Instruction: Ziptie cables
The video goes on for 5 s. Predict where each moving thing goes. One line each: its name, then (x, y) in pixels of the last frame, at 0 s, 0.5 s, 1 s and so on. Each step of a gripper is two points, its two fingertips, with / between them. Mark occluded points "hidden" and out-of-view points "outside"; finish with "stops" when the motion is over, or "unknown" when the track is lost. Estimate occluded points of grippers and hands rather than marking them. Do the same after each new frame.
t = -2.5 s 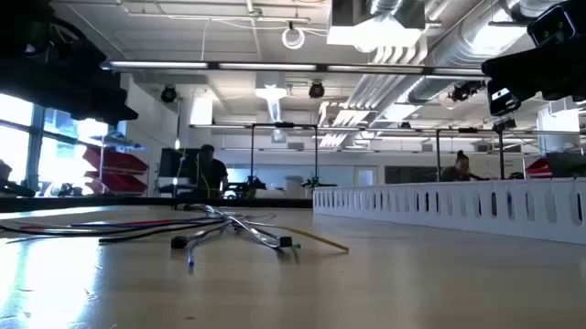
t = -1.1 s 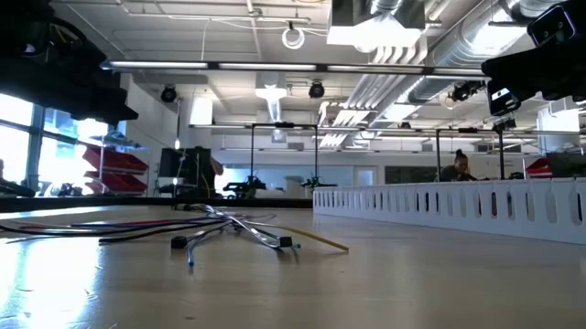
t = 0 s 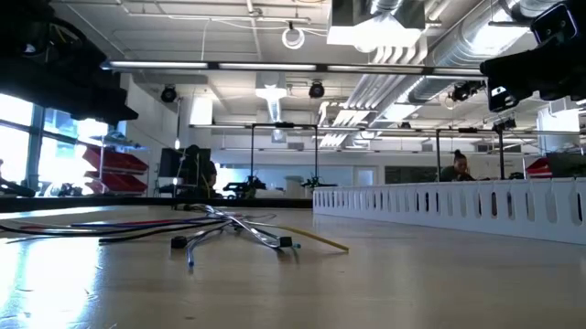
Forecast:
white slotted cable duct: (439, 205) (439, 205) (439, 205) (444, 205) (421, 204) (379, 200) (337, 197) (320, 196) stops
robot's left gripper: (136, 114)/(136, 114) (136, 114)/(136, 114) (136, 114)/(136, 114) (136, 114)/(136, 114) (136, 114)/(136, 114) (136, 113)/(136, 113) (139, 113)/(139, 113) (139, 113)/(139, 113) (139, 112)/(140, 112) (142, 103)/(142, 103) (144, 104)/(144, 104)
robot's right gripper: (481, 67)/(481, 67) (459, 46)/(459, 46) (407, 115)/(410, 119) (383, 184)/(390, 185) (386, 197)/(387, 197) (279, 132)/(279, 132) (280, 194)/(280, 194) (277, 170)/(281, 166) (230, 159)/(237, 162) (188, 148)/(204, 153) (178, 184)/(195, 185)

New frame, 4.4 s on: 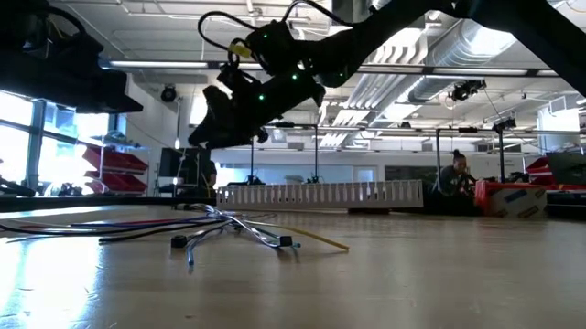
bundle of multicolored wires: (183, 225) (183, 225) (183, 225) (183, 225) (183, 225) (183, 225) (193, 185) (206, 134) (221, 102) (220, 79) (203, 107)
black zip tie: (249, 228) (249, 228) (249, 228) (249, 228) (249, 228) (249, 228) (231, 208) (209, 183) (228, 209) (270, 214) (270, 214)
black zip tie: (211, 228) (211, 228) (211, 228) (211, 228) (211, 228) (211, 228) (199, 211) (184, 190) (193, 199) (192, 217) (192, 217)
robot's left gripper: (141, 106)/(141, 106) (143, 104)/(143, 104) (149, 103)/(149, 103) (153, 103)/(153, 103) (153, 103)/(153, 103) (157, 104)/(157, 104) (155, 69)/(155, 69) (144, 53)/(144, 53) (141, 60)/(141, 60) (141, 57)/(141, 57) (139, 54)/(139, 54)
robot's right gripper: (192, 142)/(208, 147) (176, 174)/(193, 175) (189, 199)/(202, 199) (191, 210)/(197, 209) (182, 207)/(196, 206) (185, 210)/(186, 210) (175, 128)/(175, 128) (186, 31)/(186, 31) outside outside outside

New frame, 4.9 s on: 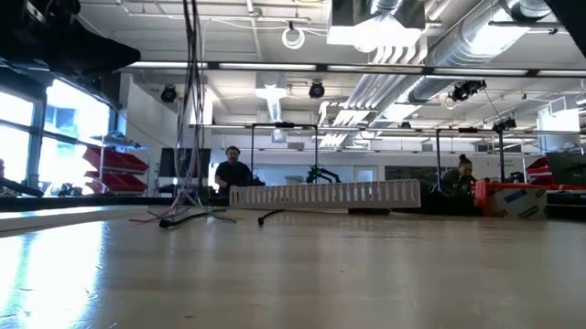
bundle of multicolored wires: (193, 105) (243, 114) (297, 183) (332, 224) (338, 226) (343, 228) stops
black zip tie: (270, 214) (270, 214) (270, 214) (271, 214) (273, 214) (274, 214) (274, 214) (274, 214) (249, 216) stops
robot's left gripper: (139, 54)/(139, 54) (140, 51)/(140, 51) (140, 46)/(140, 46) (140, 46)/(140, 46) (140, 46)/(140, 46) (140, 46)/(140, 46) (141, 49)/(141, 49) (149, 58)/(149, 58) (195, 81)/(194, 80) (254, 146)/(250, 147) (277, 175)/(274, 179)
robot's right gripper: outside outside (373, 90)/(373, 90) (429, 107)/(435, 109) (455, 45)/(466, 51) (356, 71)/(365, 91) (266, 189)/(287, 193) (277, 223)/(288, 222) (320, 202)/(320, 202) (348, 212)/(349, 211) (326, 208)/(333, 205)

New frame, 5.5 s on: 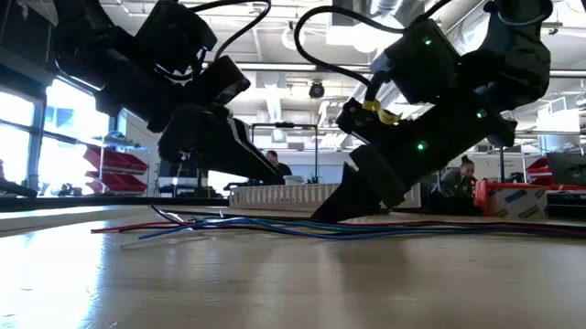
bundle of multicolored wires: (343, 228) (343, 228) (343, 228) (343, 228) (343, 228) (343, 228) (343, 228) (343, 228) (338, 224) (339, 215) (350, 200)
black zip tie: (249, 217) (284, 194) (310, 144) (323, 73) (464, 135) (515, 172) (535, 195) (555, 218) (530, 186) (508, 170) (497, 178)
robot's left gripper: (279, 176)/(276, 179) (284, 155)/(282, 154) (278, 71)/(274, 63) (271, 101)/(270, 99) (278, 81)/(276, 77) (368, 121)/(366, 122) (418, 181)/(423, 178) (434, 231)/(451, 239) (418, 247)/(420, 248) (419, 176)/(419, 176) (426, 167)/(426, 167)
robot's right gripper: (316, 232)/(321, 229) (339, 225)/(339, 225) (401, 102)/(401, 102) outside outside outside outside outside outside outside outside

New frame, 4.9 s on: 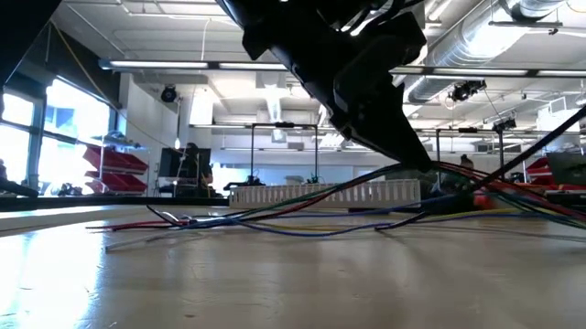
bundle of multicolored wires: (350, 200) (350, 200) (350, 201) (334, 226) stops
black zip tie: (494, 176) (515, 179) (530, 164) (534, 182) (478, 203) (463, 203) (466, 203) (458, 201) (440, 198) (423, 194) (427, 189)
robot's left gripper: (426, 168)/(426, 168) (426, 167)/(426, 167) (428, 166)/(428, 166) (405, 177)/(408, 177) (357, 202)/(358, 205) (395, 209)/(394, 213) (428, 192)/(427, 197) (456, 188)/(467, 200) (468, 190)/(481, 202) (481, 194)/(481, 194) (491, 166)/(491, 166)
robot's right gripper: outside outside outside outside (513, 175)/(513, 175) (489, 175)/(489, 175) (488, 172)/(485, 171) (503, 173)/(502, 173) (450, 163)/(450, 163) (465, 163)/(464, 163) (535, 67)/(509, 79)

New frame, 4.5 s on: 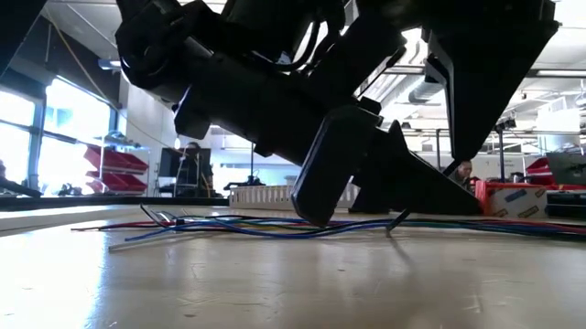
black zip tie: (423, 195) (427, 190) (431, 185) (440, 182) (464, 186) (460, 181) (456, 177) (451, 174) (447, 171) (449, 171) (453, 164)
robot's left gripper: (480, 194)/(481, 195) (491, 166)/(491, 166) (497, 162)/(497, 162) (495, 165)/(495, 165) (484, 150)/(492, 154) (485, 152)/(485, 152) (484, 152)/(484, 152) (485, 151)/(485, 151) (488, 150)/(488, 150) (480, 150)/(489, 154) (479, 145)/(481, 146)
robot's right gripper: (464, 163)/(463, 163) (524, 73)/(503, 85) (496, 74)/(477, 75) (469, 128)/(468, 128) (481, 135)/(481, 135) (477, 140)/(477, 140) (449, 89)/(445, 90) (480, 82)/(460, 82) (452, 115)/(451, 114) (474, 123)/(474, 123) (471, 119)/(471, 119)

